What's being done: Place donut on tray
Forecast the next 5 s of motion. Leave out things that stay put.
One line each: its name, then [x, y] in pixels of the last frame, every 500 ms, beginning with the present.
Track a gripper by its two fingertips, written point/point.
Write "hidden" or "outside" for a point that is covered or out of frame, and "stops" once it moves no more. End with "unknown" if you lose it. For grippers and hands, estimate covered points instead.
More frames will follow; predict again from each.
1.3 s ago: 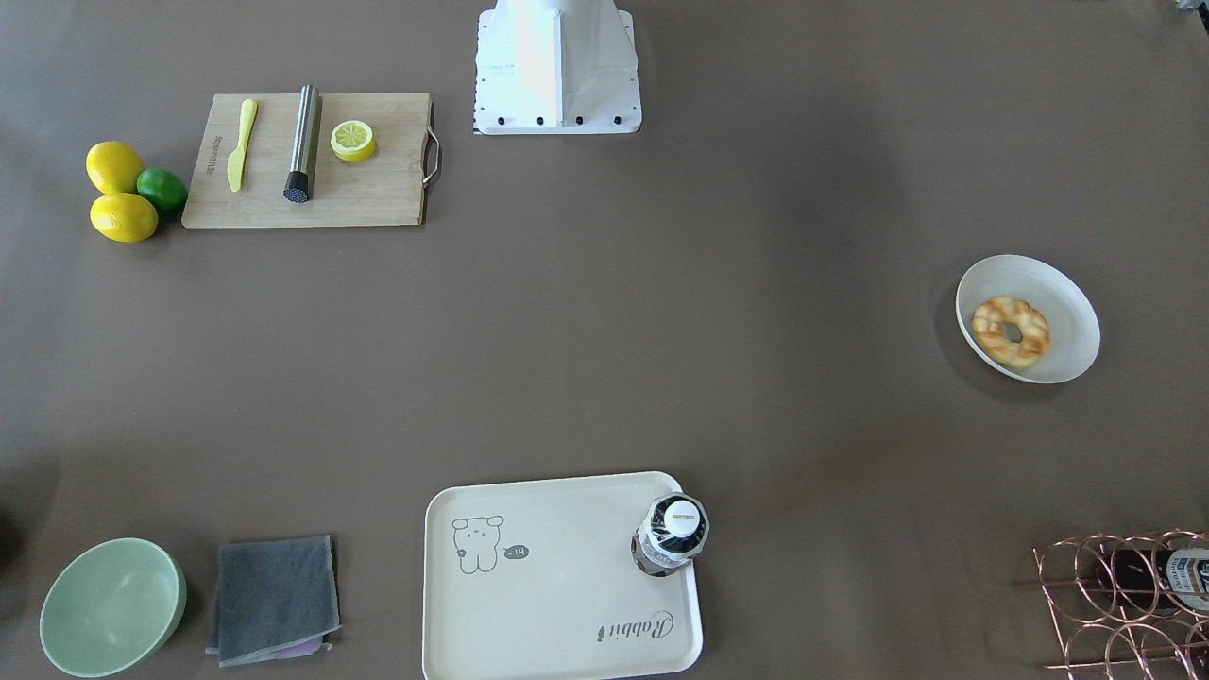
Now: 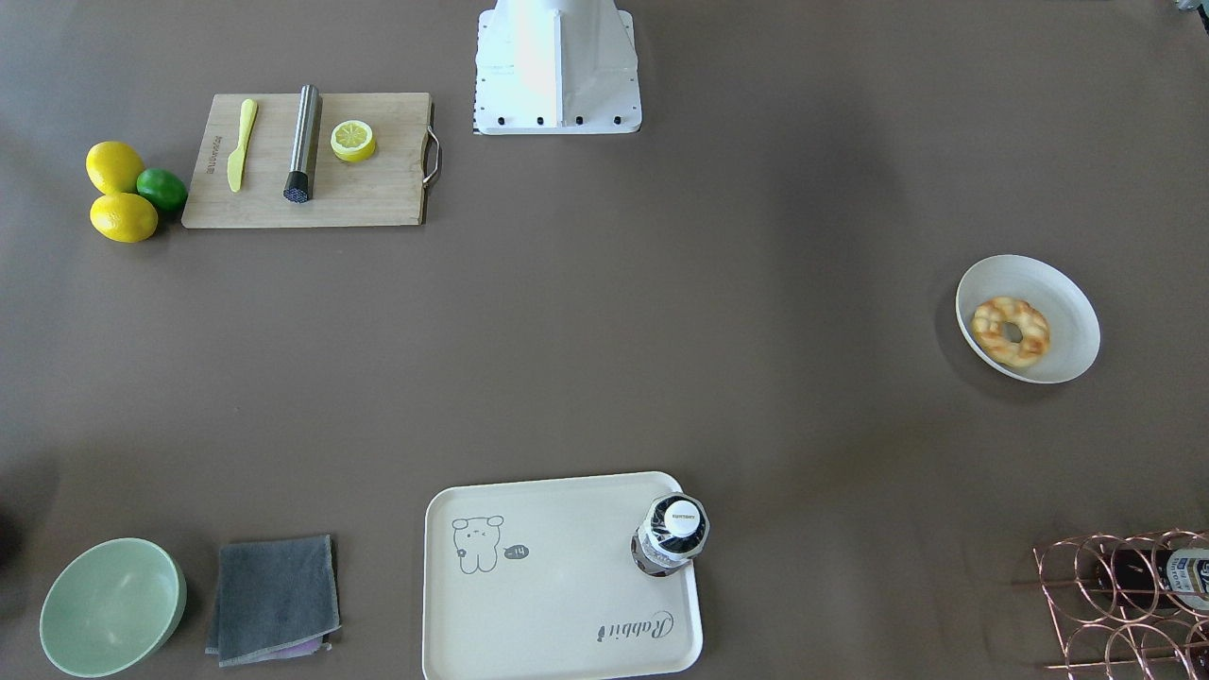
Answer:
white bowl: [1028, 319] [1028, 319] [1028, 319] [1028, 319] [1028, 319] [1028, 319] [1028, 319] [1028, 319] [1028, 319] [1019, 318] [1003, 315]
golden donut: [1011, 331] [1011, 331] [1011, 331] [1011, 331] [1011, 331] [1011, 331] [1011, 331] [1011, 331] [1011, 331] [1002, 330] [986, 329]
robot's left gripper: outside outside outside outside outside outside outside/[1175, 239] [1177, 306]/[1114, 294] [1131, 329]/[1072, 318] [1099, 334]/[1074, 329] [1067, 330]/[1062, 329]

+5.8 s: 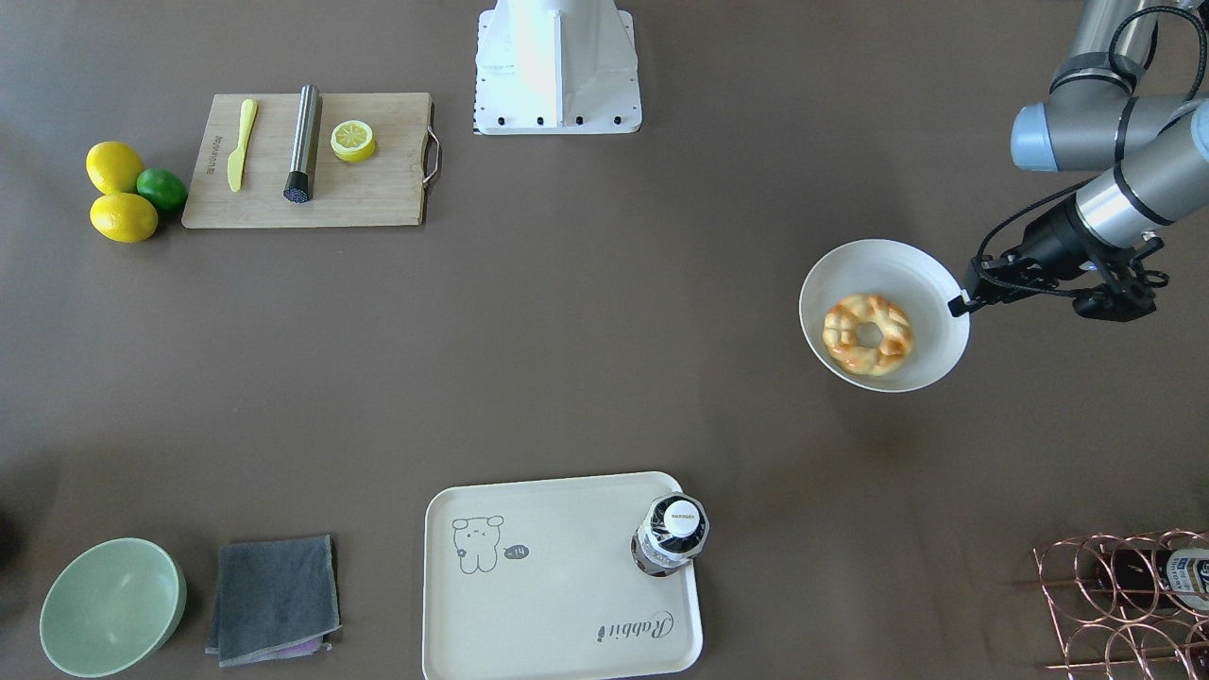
white bowl: [884, 315] [749, 284] [614, 252] [483, 221] [467, 219] [451, 217] [441, 218] stops
golden donut: [867, 334] [737, 305] [607, 276] [481, 247] [466, 245] [450, 243] [441, 245] stops
robot's left gripper: [955, 312]/[953, 312] [807, 263]/[804, 263] [659, 226]/[657, 226] [559, 201]/[556, 202] [523, 193]/[520, 194] [520, 193]/[518, 193] [525, 199]/[522, 199] [525, 205]/[522, 205] [523, 202]/[520, 202] stops
robot's right gripper: outside outside [74, 274]/[15, 271] [253, 274]/[198, 270] [373, 242]/[315, 237] [403, 220]/[347, 217] [393, 214]/[337, 211] [384, 210]/[332, 207] [380, 209]/[335, 206] [358, 204]/[356, 204] [362, 201]/[360, 201]

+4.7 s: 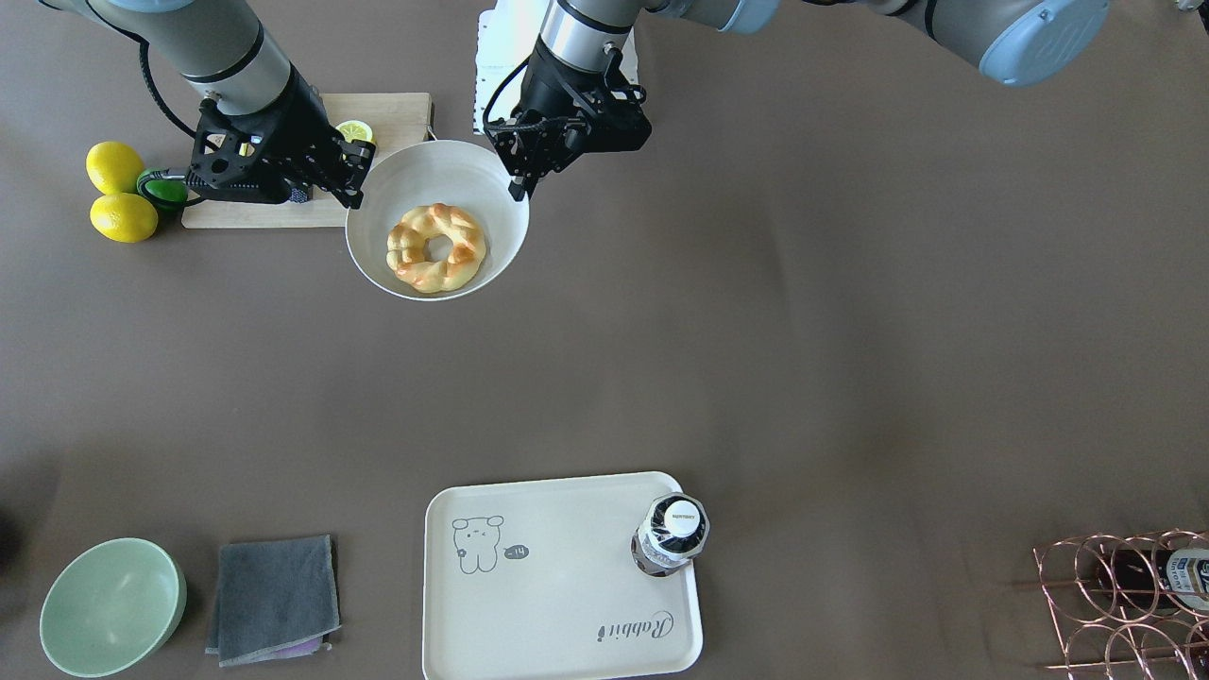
white bowl: [436, 221] [445, 230] [459, 286] [482, 417] [495, 486] [504, 536] [512, 558] [519, 563] [526, 567] stops
golden donut: [436, 247] [445, 258] [457, 314] [475, 444] [485, 512] [492, 561] [499, 582] [505, 585] stops
robot's left gripper: [521, 198]/[516, 198] [546, 197]/[503, 201] [599, 189]/[534, 199] [641, 183]/[576, 191] [678, 196]/[612, 202] [780, 230]/[708, 230] [897, 245]/[821, 241] [992, 241]/[913, 233] [1096, 232]/[1014, 220] [1137, 220]/[1054, 209] [1181, 212]/[1096, 200]
robot's right gripper: [358, 203]/[356, 203] [367, 198]/[365, 198] [373, 252]/[372, 252] [402, 377]/[399, 377] [423, 458]/[422, 457] [433, 497]/[431, 495] [462, 502]/[460, 501] [473, 499]/[471, 498] [472, 505]/[470, 503] [491, 527]/[451, 494] [374, 461]/[303, 435]

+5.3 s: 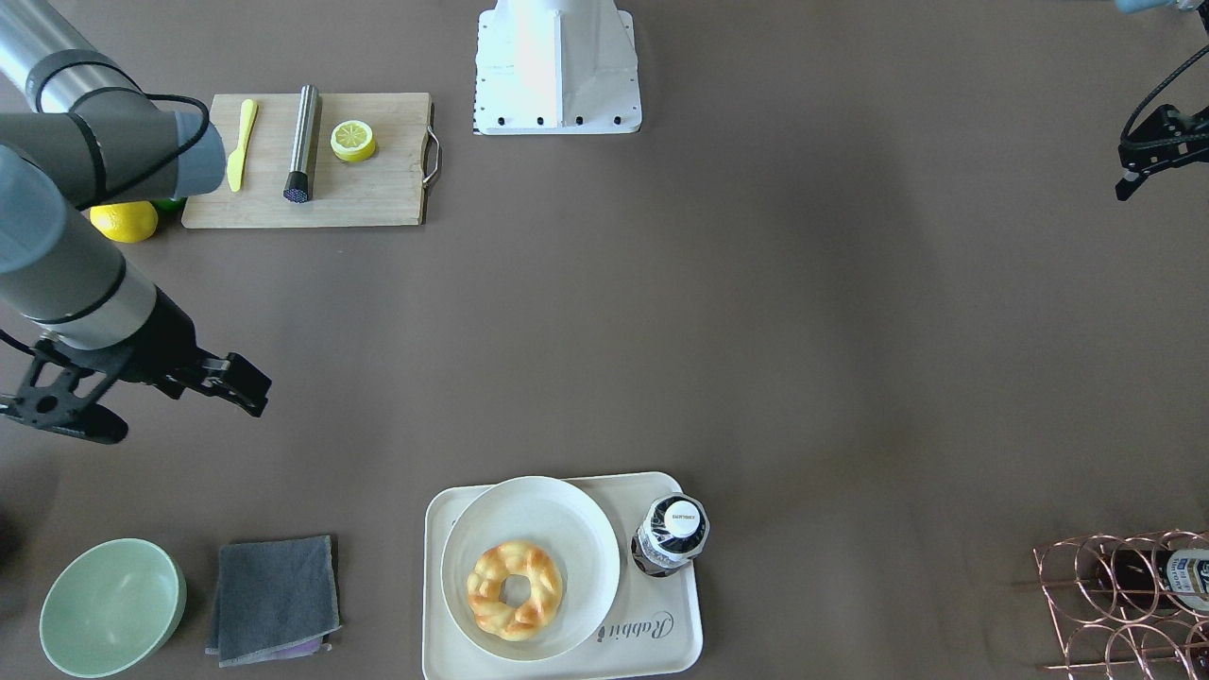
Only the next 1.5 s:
robot's left gripper: [1207, 210]/[1123, 196] outside/[1198, 201] outside outside
robot's right gripper: [265, 413]/[190, 396] [43, 339]/outside outside outside

